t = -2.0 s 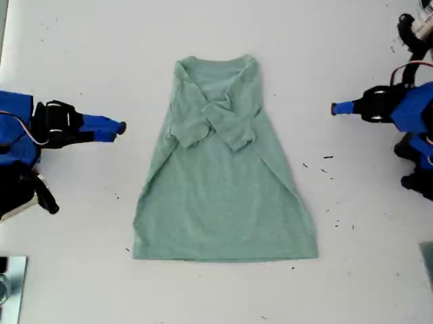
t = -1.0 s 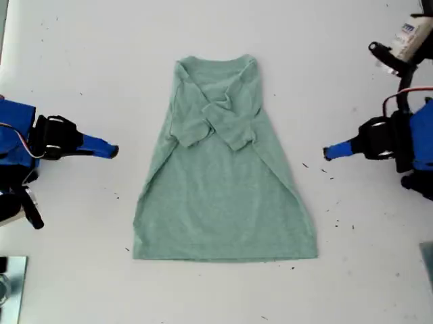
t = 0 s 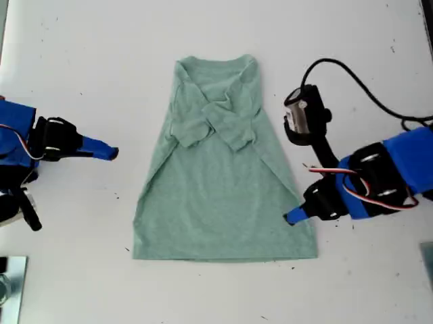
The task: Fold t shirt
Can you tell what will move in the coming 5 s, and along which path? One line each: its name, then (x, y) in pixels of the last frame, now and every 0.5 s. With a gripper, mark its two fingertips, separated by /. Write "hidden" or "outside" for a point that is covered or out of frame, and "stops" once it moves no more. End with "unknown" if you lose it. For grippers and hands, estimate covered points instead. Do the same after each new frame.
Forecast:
green t-shirt: (222, 174) (232, 175) (239, 175) (229, 171) (227, 170) (227, 170) (227, 170) (227, 170) (226, 170) (221, 174) (207, 181)
robot's left gripper: (115, 158)/(115, 158) (115, 160)/(115, 159) (115, 160)/(115, 160) (114, 163)/(114, 162) (114, 163)/(114, 163) (114, 163)/(114, 163) (102, 190)/(102, 190) (137, 221)/(154, 223) (143, 222)/(167, 225) (161, 241)/(163, 241) (150, 236)/(150, 236)
robot's right gripper: (318, 196)/(292, 211) (319, 203)/(318, 203) (314, 195)/(314, 195) (256, 208)/(250, 212) (294, 187)/(277, 199) (336, 153)/(330, 155) (330, 149)/(328, 150) (327, 147)/(325, 148) stops

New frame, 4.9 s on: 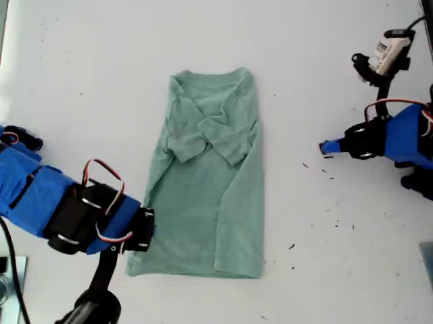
green t-shirt: (205, 184) (216, 172) (218, 170) (219, 169) (219, 169) (219, 169) (219, 169) (218, 173) (219, 199) (216, 195) (210, 166)
robot's left gripper: (145, 236)/(146, 236) (219, 235)/(222, 236) (210, 224)/(226, 233) (140, 186)/(146, 186) (129, 183)/(130, 183) (146, 205)/(165, 208) (172, 245)/(192, 252) (192, 258)/(207, 265) (195, 271)/(195, 272) (184, 319)/(185, 320) (203, 200)/(203, 200)
robot's right gripper: (327, 146)/(326, 147) (328, 146)/(326, 147) (328, 146)/(326, 147) (329, 147)/(327, 147) (330, 147)/(329, 148) (318, 170)/(294, 184) (285, 224)/(258, 237) (264, 246)/(251, 252) (264, 256)/(263, 256) (271, 288)/(271, 289) (237, 152)/(236, 153)

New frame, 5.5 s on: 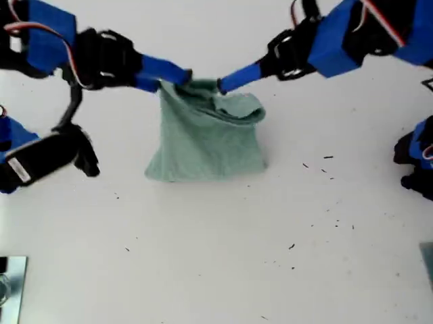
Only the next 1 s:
robot's left gripper: (164, 87)/(181, 82) (105, 105)/(110, 98) (115, 162)/(121, 159)
robot's right gripper: (265, 65)/(229, 76) (345, 69)/(320, 67) (338, 129)/(321, 125)

